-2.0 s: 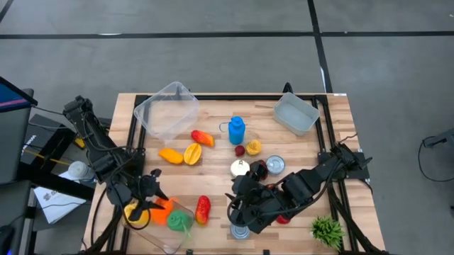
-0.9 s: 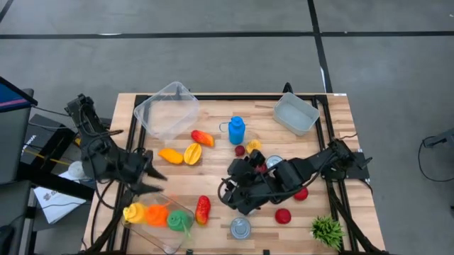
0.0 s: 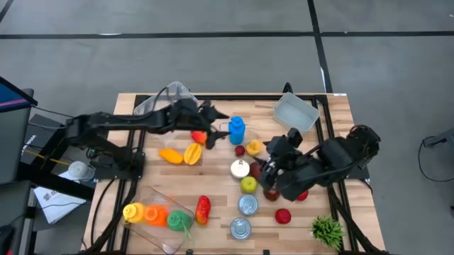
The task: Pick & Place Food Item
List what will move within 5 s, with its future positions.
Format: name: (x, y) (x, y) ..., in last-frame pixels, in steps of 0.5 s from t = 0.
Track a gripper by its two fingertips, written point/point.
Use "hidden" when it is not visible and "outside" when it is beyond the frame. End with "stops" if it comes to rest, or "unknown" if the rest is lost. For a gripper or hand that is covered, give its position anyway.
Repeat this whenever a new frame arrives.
blue bottle: (236, 131) (236, 131) (237, 130) (238, 131) (238, 131) (239, 132) (227, 144) (198, 173) (168, 202) (147, 228) (150, 234)
robot's left gripper: (229, 118)/(231, 133) (237, 116)/(238, 129) (238, 112)/(239, 125) (238, 114)/(240, 125) (240, 118)/(241, 127) (241, 119)/(242, 123) (242, 121)/(242, 123) (222, 130)/(222, 133) (160, 169)/(157, 172) (141, 213)/(138, 216) (145, 231)/(143, 234)
robot's right gripper: (253, 156)/(263, 143) (262, 148)/(271, 134) (263, 149)/(271, 135) (263, 149)/(271, 135) (263, 149)/(271, 135) (263, 149)/(271, 135) (263, 149)/(271, 135) (263, 149)/(271, 134) (261, 139)/(270, 126) stops

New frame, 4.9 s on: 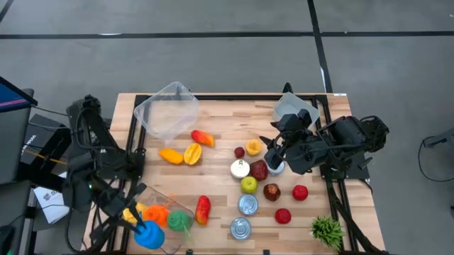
blue bottle: (149, 234) (155, 234) (159, 234) stops
robot's left gripper: (143, 230)/(141, 233) (153, 234)/(151, 238) (159, 235)/(157, 239) (163, 233)/(161, 237) (165, 232)/(164, 235) (167, 229)/(162, 238) (165, 197)/(159, 211) (172, 155)/(169, 167) (190, 148)/(190, 158) (187, 142)/(191, 149) (189, 143)/(195, 149)
robot's right gripper: (260, 136)/(270, 124) (260, 136)/(270, 124) (260, 136)/(270, 125) (260, 136)/(270, 125) (260, 136)/(270, 125) (260, 136)/(270, 125) (260, 136)/(270, 125) (273, 118)/(283, 105) (319, 103)/(321, 93) (308, 128)/(307, 119) (317, 128)/(314, 121)

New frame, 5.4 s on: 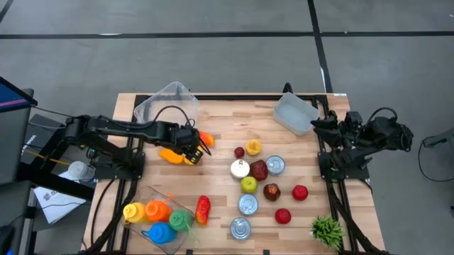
yellow starfruit: (192, 154) (192, 154) (194, 154) (197, 152) (199, 144) (194, 113) (184, 103) (174, 99) (169, 99) (170, 103) (172, 107)
robot's left gripper: (188, 148)/(194, 152) (189, 151)/(196, 155) (192, 156)/(194, 158) (193, 157)/(193, 157) (196, 151)/(196, 151) (196, 117)/(196, 117) (180, 109)/(180, 109) (170, 104)/(170, 105) (166, 102)/(166, 102) (171, 106)/(171, 106) (170, 109)/(170, 109)
robot's right gripper: (314, 129)/(311, 122) (306, 133)/(304, 127) (304, 136)/(303, 132) (293, 153)/(293, 152) (288, 157)/(288, 157) stops

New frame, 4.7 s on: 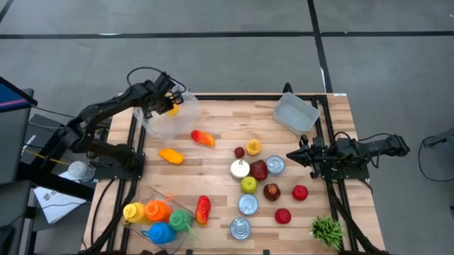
yellow starfruit: (171, 106) (172, 108) (168, 115) stops
red-orange mango: (203, 138) (203, 138) (203, 138) (203, 138) (203, 138) (203, 138) (201, 138) (200, 141) (199, 135) (197, 128) (195, 120)
robot's left gripper: (170, 108)/(170, 108) (171, 110)/(172, 110) (174, 106)/(179, 103) (193, 91)/(197, 93) (213, 123)/(215, 134) (213, 132)/(212, 146) (207, 134)/(207, 147) (207, 139)/(207, 148) (215, 141)/(217, 149) (196, 124)/(186, 133) (195, 113)/(188, 125)

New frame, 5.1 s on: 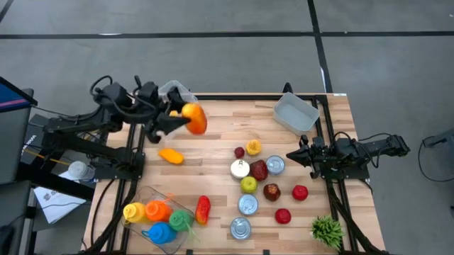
red-orange mango: (194, 118) (179, 98) (169, 99) (165, 105) (162, 112) (161, 119) (162, 126) (160, 129) stops
robot's left gripper: (197, 107)/(192, 118) (180, 84)/(188, 90) (166, 91)/(175, 94) (158, 99)/(168, 99) (157, 109)/(166, 105) (154, 111)/(164, 106) (157, 108)/(168, 102) (192, 121)/(197, 129) (183, 149)/(185, 162) (180, 152)/(178, 165) (180, 154)/(178, 166)

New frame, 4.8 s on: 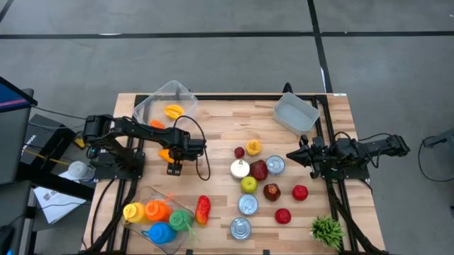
yellow-orange mango: (171, 156) (171, 155) (180, 157) (208, 157) (214, 137) (206, 125) (179, 103) (164, 93) (164, 100) (165, 106) (168, 112)
robot's left gripper: (179, 153)/(177, 166) (180, 156)/(178, 164) (183, 156)/(183, 163) (217, 155)/(217, 162) (218, 129)/(213, 137) (208, 113)/(204, 121) (168, 72)/(175, 77) (177, 90)/(179, 97) (173, 98)/(173, 105) (172, 108)/(172, 115) (175, 113)/(174, 119)

